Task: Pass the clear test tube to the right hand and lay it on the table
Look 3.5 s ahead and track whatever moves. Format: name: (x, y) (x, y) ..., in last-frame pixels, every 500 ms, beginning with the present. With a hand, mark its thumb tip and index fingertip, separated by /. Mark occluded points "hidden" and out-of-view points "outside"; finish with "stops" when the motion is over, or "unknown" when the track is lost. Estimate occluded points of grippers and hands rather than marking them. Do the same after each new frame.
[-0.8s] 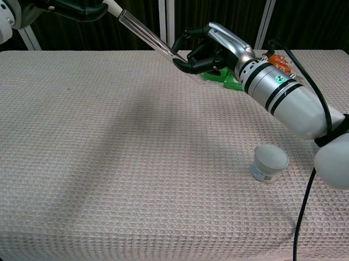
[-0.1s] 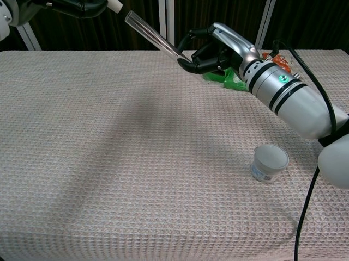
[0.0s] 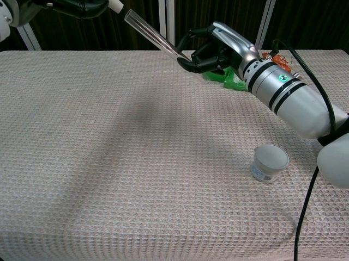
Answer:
clear test tube: (167, 48) (164, 47) (161, 47) (160, 46) (162, 51) (165, 69) (168, 99) (168, 105)
white stopper: (115, 4) (116, 6) (117, 8) (119, 10) (120, 19) (121, 54) (125, 101) (127, 110)
left robot hand: (107, 2)/(113, 0) (108, 5)/(113, 0) (110, 8)/(113, 0) (112, 9)/(110, 0) (107, 11)/(100, 0) (84, 18)/(74, 0) (67, 34)/(47, 3) outside
right robot hand: (178, 59)/(178, 51) (174, 58)/(174, 50) (171, 57)/(171, 49) (169, 57)/(169, 48) (171, 61)/(170, 53) (173, 76)/(172, 69) (173, 104)/(169, 88) (204, 90)/(200, 55)

